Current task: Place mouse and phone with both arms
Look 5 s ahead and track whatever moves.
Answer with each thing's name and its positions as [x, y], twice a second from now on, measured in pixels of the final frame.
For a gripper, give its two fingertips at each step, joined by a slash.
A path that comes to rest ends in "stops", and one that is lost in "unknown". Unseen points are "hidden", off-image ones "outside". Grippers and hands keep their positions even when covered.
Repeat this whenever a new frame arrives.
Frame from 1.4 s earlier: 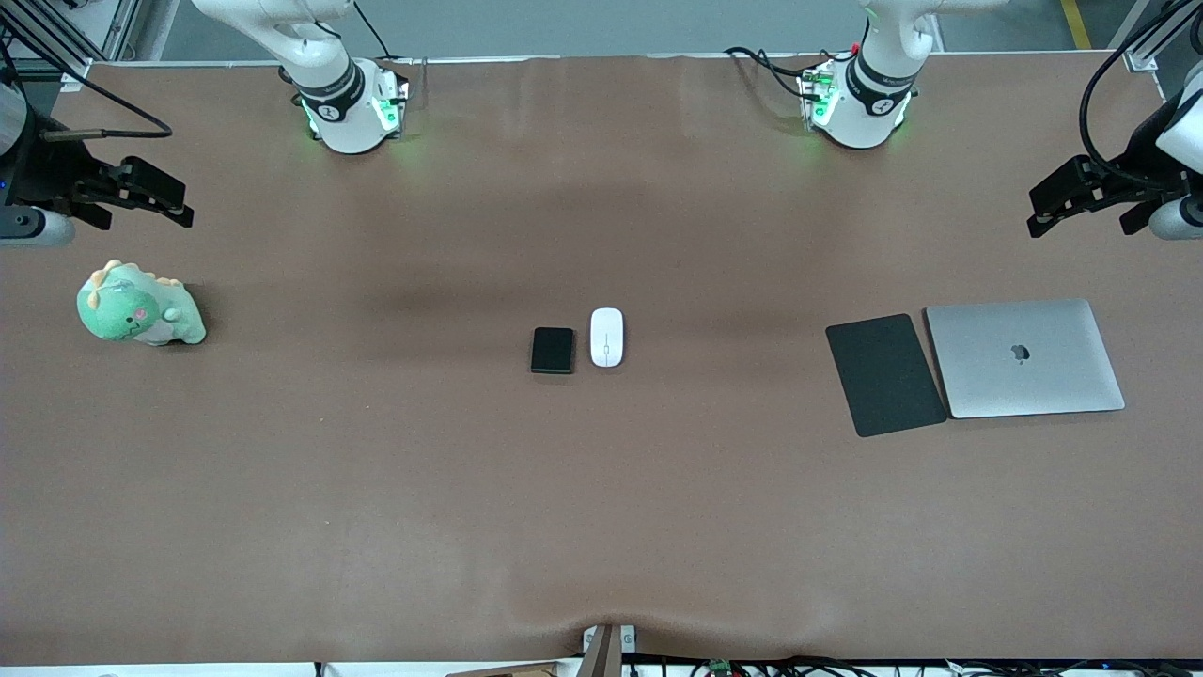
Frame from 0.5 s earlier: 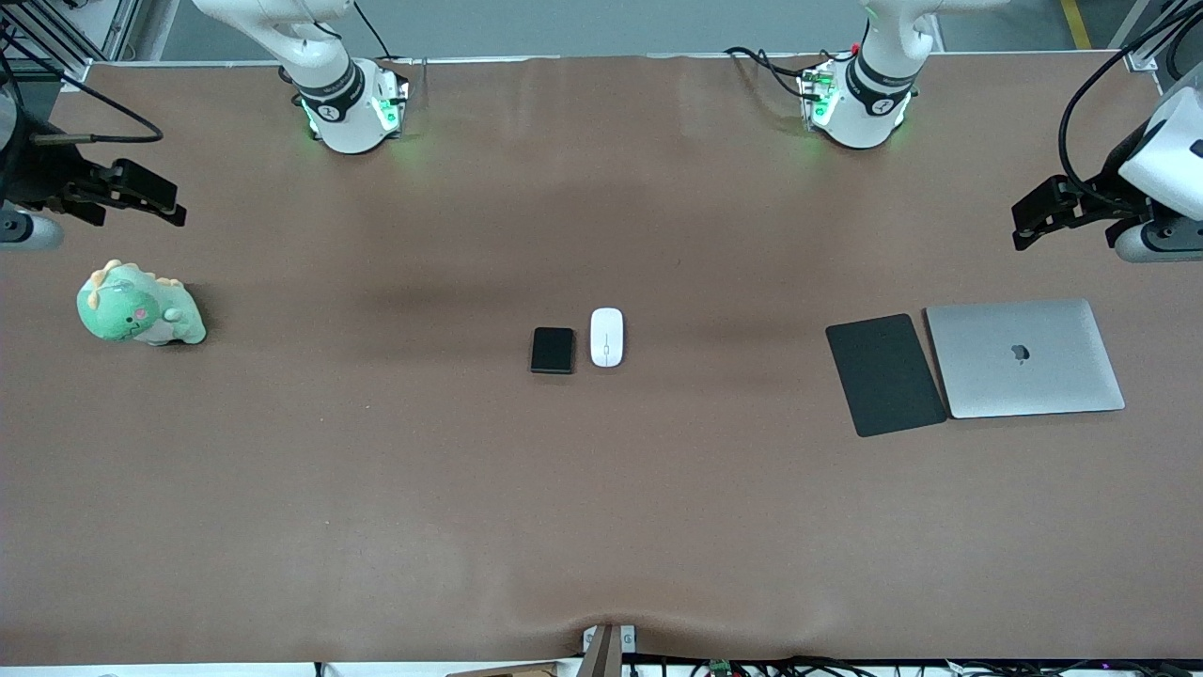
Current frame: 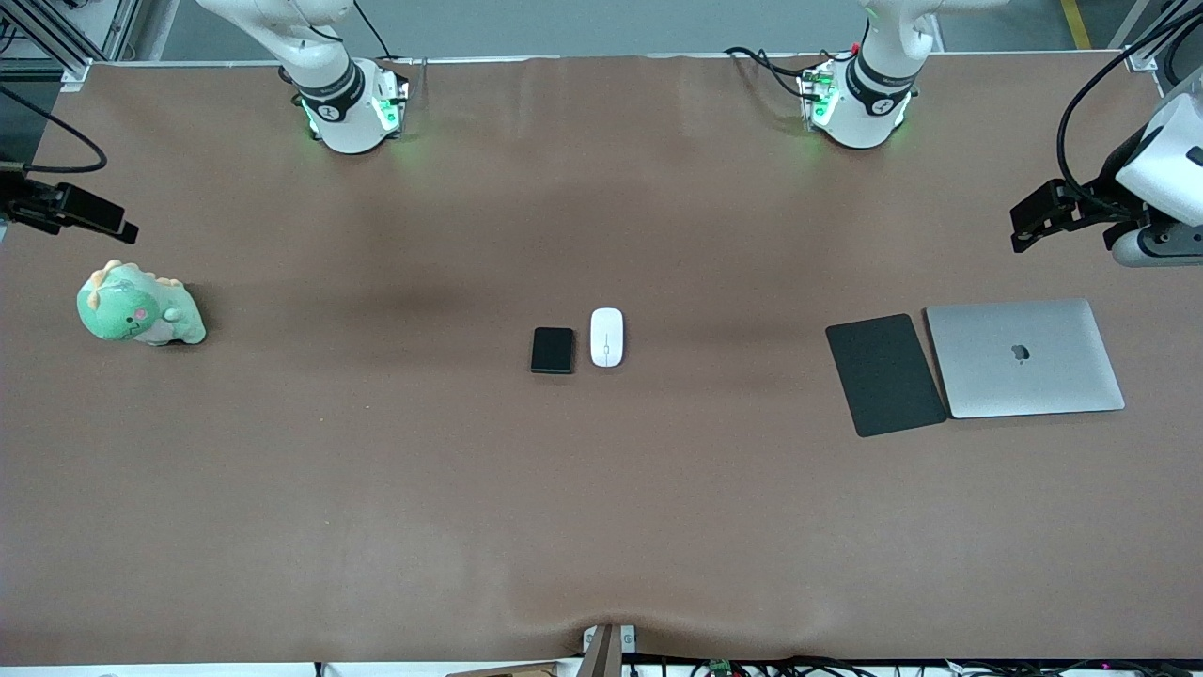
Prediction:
white computer mouse: [607, 337] [607, 337] [607, 337] [607, 337] [607, 337] [607, 337] [607, 337] [607, 337] [607, 337] [612, 339] [654, 357]
robot's left gripper: [1016, 247]/[1101, 244] [993, 268]/[1073, 266] [912, 312]/[982, 315] [797, 333]/[860, 337] [727, 367]/[785, 373] [646, 354]/[699, 357] [601, 337]/[651, 339] [581, 334]/[628, 334] [585, 334]/[626, 333] [589, 333]/[619, 332] [633, 353]/[667, 351]
robot's right gripper: [63, 228]/[134, 237] [70, 232]/[140, 240] [180, 236]/[249, 236] [283, 232]/[353, 222] [354, 248]/[418, 233] [366, 272]/[428, 262] [370, 282]/[431, 273] [366, 302]/[427, 295] [422, 308]/[480, 303] [434, 315]/[490, 312] [457, 339]/[510, 341]

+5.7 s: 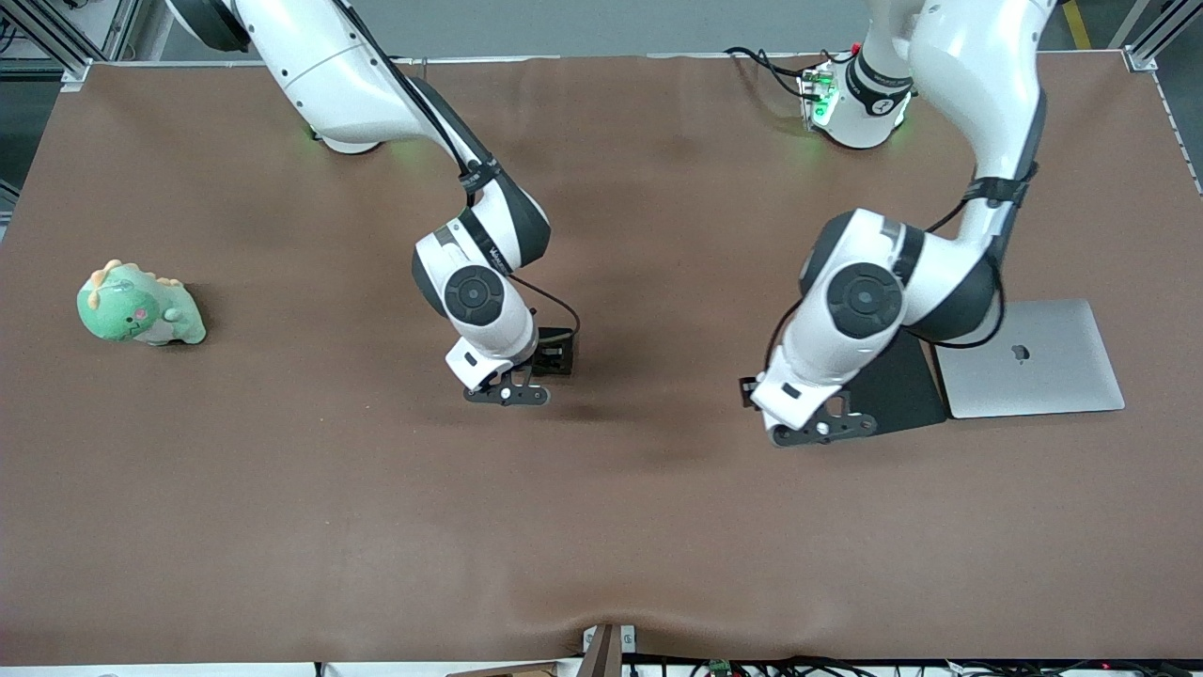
white computer mouse: [780, 401] [848, 417] [881, 418] [895, 418] [895, 423] [896, 417] [897, 393] [892, 379] stops
small black phone: [553, 350] [553, 350] [553, 350] [553, 350] [553, 350] [549, 352] [523, 365] [453, 379] [360, 389] [285, 386] [229, 378]
robot's left gripper: [758, 405]/[794, 400] [833, 417]/[871, 413] [862, 415]/[899, 411] [878, 413]/[915, 410] [875, 421]/[911, 418] [886, 417]/[919, 415] [881, 387]/[913, 385] [876, 378]/[907, 376] [880, 376]/[911, 374] [871, 376]/[904, 375] [877, 395]/[927, 393]
robot's right gripper: [506, 366]/[556, 367] [527, 366]/[577, 365] [529, 366]/[578, 365] [529, 364]/[577, 365] [528, 362]/[575, 364] [530, 364]/[569, 367] [502, 376]/[543, 382] [422, 393]/[465, 404] [334, 403]/[377, 412] [262, 400]/[306, 403] [195, 394]/[238, 394]

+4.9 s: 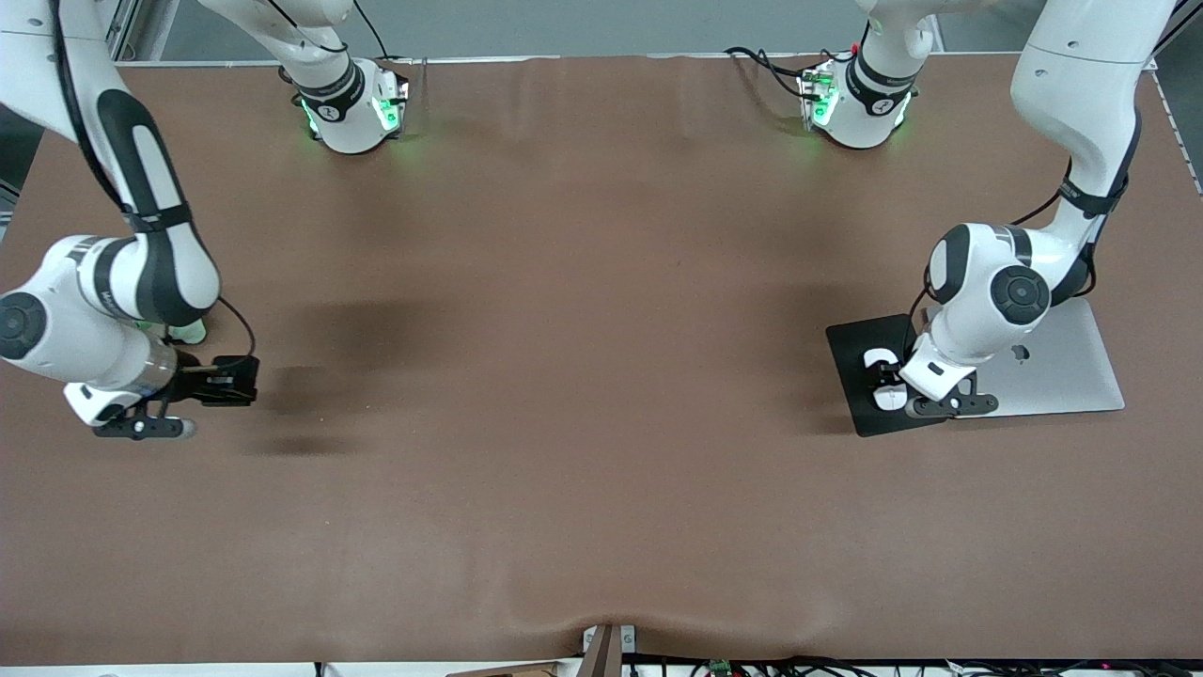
small black phone: [229, 380] [227, 368] [225, 356] stops
robot's left gripper: [872, 389]/[921, 386] [922, 414]/[979, 409] [1013, 412]/[1081, 401] [1072, 376]/[1149, 362] [1094, 356]/[1172, 340] [1120, 323]/[1201, 305] [1124, 276]/outside [1070, 254]/[1156, 249] [1038, 233]/[1118, 231] stops
robot's right gripper: [208, 396]/[251, 396] [181, 382]/[222, 382] [204, 363]/[242, 363] [208, 364]/[245, 365] [205, 363]/[246, 365] [180, 378]/[230, 378] [187, 353]/[248, 352] [121, 278]/[190, 280] [78, 223]/[151, 230] [74, 219]/[146, 227] [76, 214]/[148, 219]

